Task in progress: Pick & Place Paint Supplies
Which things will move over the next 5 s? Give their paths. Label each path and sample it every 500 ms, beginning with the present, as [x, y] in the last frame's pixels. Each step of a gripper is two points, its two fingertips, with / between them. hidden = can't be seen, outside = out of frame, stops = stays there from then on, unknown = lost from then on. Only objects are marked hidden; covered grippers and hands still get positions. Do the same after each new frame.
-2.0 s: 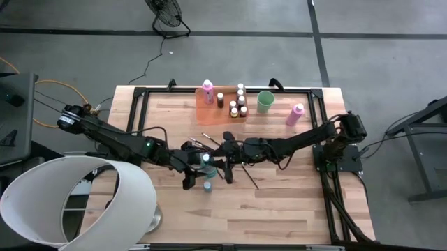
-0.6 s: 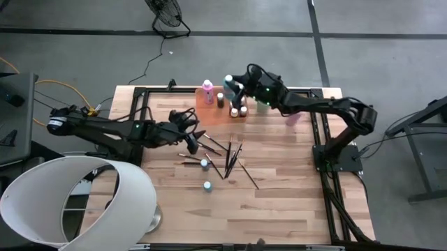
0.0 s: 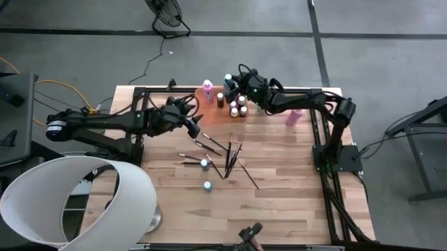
robot's left gripper: [196, 106]/[203, 114] [195, 103]/[202, 112] [196, 103]/[202, 112] [196, 104]/[203, 112] [196, 104]/[203, 113] [196, 104]/[203, 113] [189, 103]/[195, 112] [182, 103]/[189, 111] [184, 108]/[191, 116] [188, 115]/[192, 124] [189, 117]/[192, 126]
robot's right gripper: [226, 79]/[229, 76] [225, 83]/[228, 81] [227, 82]/[230, 79] [226, 84]/[228, 81] [227, 84]/[230, 80] [227, 84]/[232, 78] [241, 87]/[245, 80] [263, 115]/[266, 110] [286, 126]/[293, 122] [295, 113]/[305, 113] [295, 108]/[304, 108]

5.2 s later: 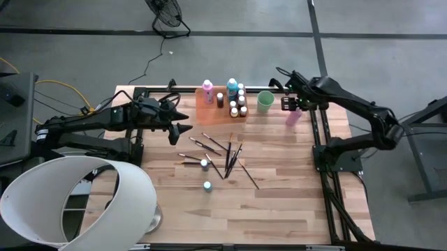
large pink paint bottle: [295, 115] [295, 115] [295, 115] [295, 115] [292, 117] [286, 109] [267, 98] [242, 94] [221, 101] [222, 103] [225, 109]
robot's left gripper: [189, 117]/[192, 126] [189, 117]/[192, 126] [188, 117]/[192, 126] [188, 117]/[192, 126] [188, 117]/[192, 126] [188, 117]/[192, 126] [188, 117]/[192, 126] [188, 117]/[192, 125] [188, 117]/[192, 125] [197, 112]/[201, 121] [213, 104]/[219, 117]
robot's right gripper: [293, 108]/[303, 108] [295, 111]/[303, 110] [295, 107]/[302, 107] [295, 108]/[301, 107] [294, 108]/[299, 108] [292, 104]/[297, 103] [282, 86]/[286, 85] [250, 87]/[252, 84] [230, 95]/[232, 92] [228, 98]/[230, 94] [231, 103]/[233, 99]

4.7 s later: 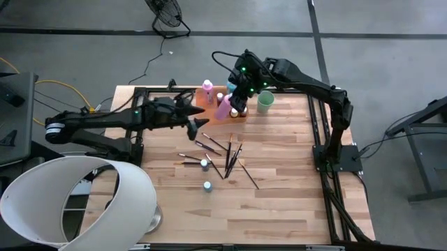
large pink paint bottle: [225, 106] [226, 111] [223, 111] [220, 109] [214, 104] [204, 99] [203, 97] [203, 97] [203, 99] [203, 101] [214, 109]
robot's left gripper: [205, 110]/[210, 119] [216, 101]/[224, 117] [224, 101]/[232, 117] [225, 108]/[228, 115] [216, 98]/[221, 104] [201, 94]/[208, 97] [203, 92]/[209, 95] [203, 92]/[210, 95] [202, 92]/[211, 97] [202, 91]/[213, 97] [210, 108]/[217, 120]
robot's right gripper: [230, 100]/[232, 96] [229, 106]/[231, 101] [225, 111]/[226, 107] [225, 110]/[227, 106] [235, 99]/[240, 89] [248, 79]/[255, 70] [249, 80]/[255, 70] [249, 81]/[255, 71] [249, 81]/[255, 72] [254, 87]/[260, 78] [266, 91]/[272, 81]

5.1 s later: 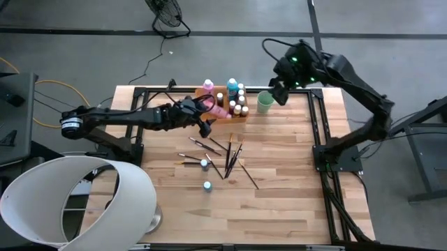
robot's left gripper: [209, 107]/[216, 118] [206, 108]/[214, 119] [205, 133]/[207, 145] [204, 144]/[203, 159] [208, 151]/[206, 166] [206, 153]/[204, 166] [205, 158]/[204, 166] [205, 159]/[205, 165] [215, 127]/[217, 132] [205, 102]/[209, 106] [205, 107]/[209, 110]
robot's right gripper: [268, 92]/[274, 82] [273, 109]/[278, 100] stops

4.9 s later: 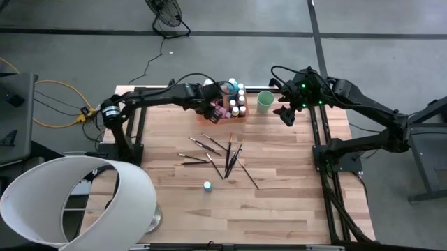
robot's left gripper: [205, 108]/[209, 111] [203, 107]/[208, 109] [203, 108]/[208, 110] [201, 104]/[209, 108] [202, 118]/[208, 126] [206, 139]/[208, 150] [200, 156]/[200, 166] [203, 168]/[200, 178] [203, 171]/[202, 182] [206, 178]/[203, 189] [209, 179]/[206, 190]
robot's right gripper: [273, 112]/[278, 102] [273, 112]/[278, 102] [273, 112]/[278, 102] [273, 112]/[278, 102] [275, 114]/[280, 104] [277, 125]/[280, 115] [285, 150]/[285, 143] stops

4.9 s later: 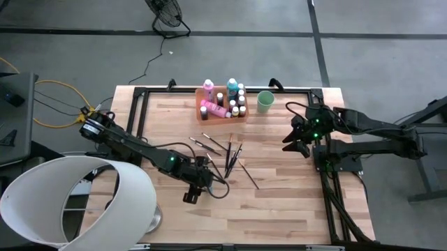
small teal paint bottle: [207, 187] [207, 186] [207, 185] hidden hidden hidden hidden hidden [210, 115] stops
robot's left gripper: [209, 179]/[206, 190] [211, 179]/[208, 190] [209, 181]/[208, 187] [214, 163]/[214, 168] [217, 118]/[220, 123] [214, 105]/[218, 108] [209, 106]/[213, 109] [209, 107]/[213, 110] [209, 108]/[214, 112] [213, 101]/[218, 106] [223, 98]/[226, 104]
robot's right gripper: [282, 149]/[282, 143] [282, 149]/[282, 142] [281, 149]/[282, 142] [281, 149]/[282, 142] [281, 149]/[282, 142] [281, 149]/[282, 142] [281, 149]/[282, 142] [281, 149]/[282, 142] [281, 149]/[281, 141] [277, 143]/[279, 137] [263, 139]/[266, 134]

